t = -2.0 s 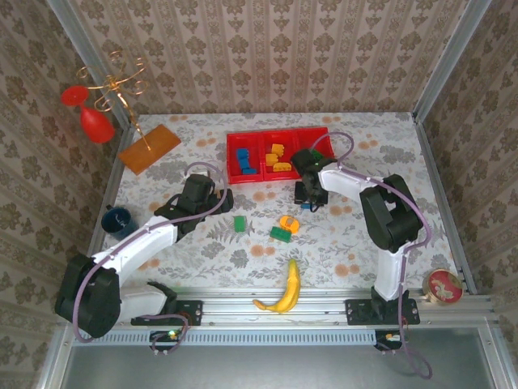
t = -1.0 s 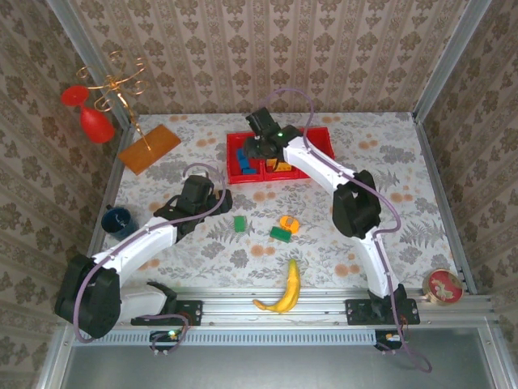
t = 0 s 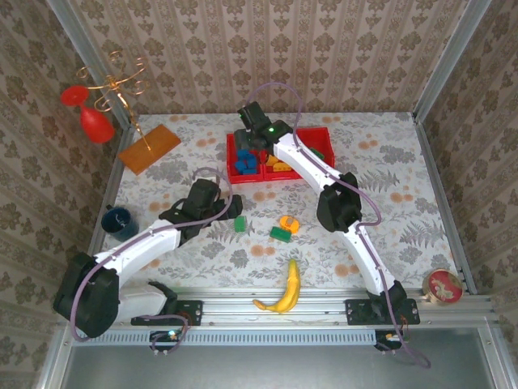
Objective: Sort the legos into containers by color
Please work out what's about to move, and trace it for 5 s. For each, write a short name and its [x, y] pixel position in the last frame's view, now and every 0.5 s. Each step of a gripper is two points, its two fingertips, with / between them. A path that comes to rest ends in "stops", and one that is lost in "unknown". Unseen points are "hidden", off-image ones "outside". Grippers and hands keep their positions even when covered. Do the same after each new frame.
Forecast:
robot's left gripper: [209, 204]/[236, 201] [215, 213]/[242, 211] [218, 219]/[245, 217] [221, 222]/[248, 222] [221, 224]/[247, 223] [225, 225]/[248, 224] [231, 226]/[247, 226] [234, 226]/[244, 226] [242, 212]/[250, 213] [271, 170]/[280, 172] [306, 144]/[314, 148]
robot's right gripper: [241, 141]/[257, 139] [246, 142]/[266, 139] [276, 162]/[301, 161] [303, 186]/[333, 188] [320, 194]/[349, 200] [321, 194]/[350, 201] [321, 194]/[350, 201] [321, 194]/[350, 201] [326, 194]/[356, 203] [344, 193]/[373, 206] [346, 198]/[375, 211]

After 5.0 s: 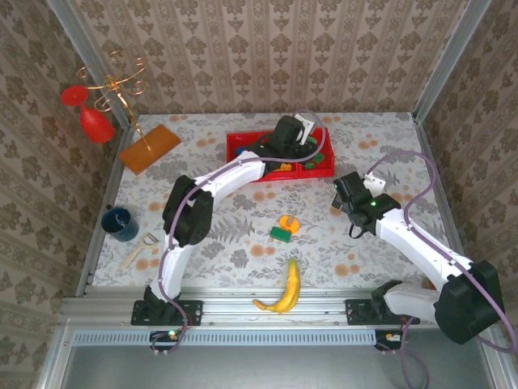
robot's left gripper: [305, 145]/[313, 148] [317, 142]/[325, 146] [310, 135]/[326, 143] [273, 129]/[300, 140] [206, 173]/[236, 176] [186, 198]/[216, 196] [182, 203]/[211, 199] [180, 204]/[209, 199] stops
robot's right gripper: [346, 198]/[375, 211] [347, 197]/[376, 211] [348, 197]/[377, 210] [333, 202]/[362, 213] [302, 219]/[332, 226] [282, 231]/[311, 236] [275, 231]/[304, 235] [275, 229]/[304, 232] [272, 230]/[300, 233] [276, 231]/[300, 234] [282, 235]/[303, 237]

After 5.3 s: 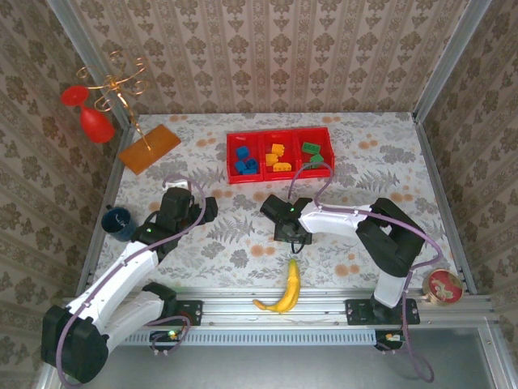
robot's left gripper: [181, 207]/[209, 202] [180, 207]/[208, 201] [177, 207]/[206, 200] [177, 207]/[205, 200] [178, 208]/[207, 202] [183, 204]/[211, 199] [197, 204]/[225, 203] [205, 203]/[233, 201] stops
robot's right gripper: [284, 235]/[302, 237] [288, 229]/[306, 230] [312, 167]/[329, 171] [312, 140]/[328, 143] [310, 139]/[327, 142] [307, 139]/[328, 143] [308, 173]/[332, 177] [296, 221]/[321, 219] [287, 231]/[311, 226] [290, 214]/[309, 213] [289, 220]/[303, 218]

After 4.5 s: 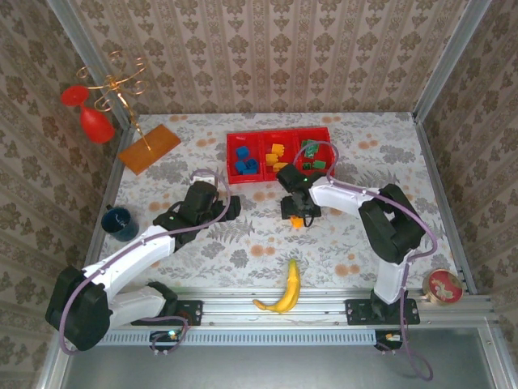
rounded orange-yellow lego piece: [296, 220] [295, 220] [292, 212] [287, 187] hidden hidden [286, 159] stops
robot's left gripper: [206, 202]/[234, 201] [206, 201]/[234, 200] [206, 201]/[235, 199] [206, 200]/[234, 199] [206, 198]/[235, 197] [206, 198]/[235, 196] [206, 198]/[235, 196] [186, 190]/[216, 188] [148, 197]/[180, 193] [144, 202]/[174, 198] [154, 192]/[183, 191]
robot's right gripper: [290, 214]/[309, 213] [288, 220]/[303, 218] [290, 220]/[301, 218] [280, 175]/[292, 174] [282, 151]/[294, 150] [282, 150]/[293, 149] [277, 147]/[295, 145] [294, 151]/[321, 149] [342, 182]/[375, 185] [364, 188]/[396, 193] [368, 182]/[398, 189]

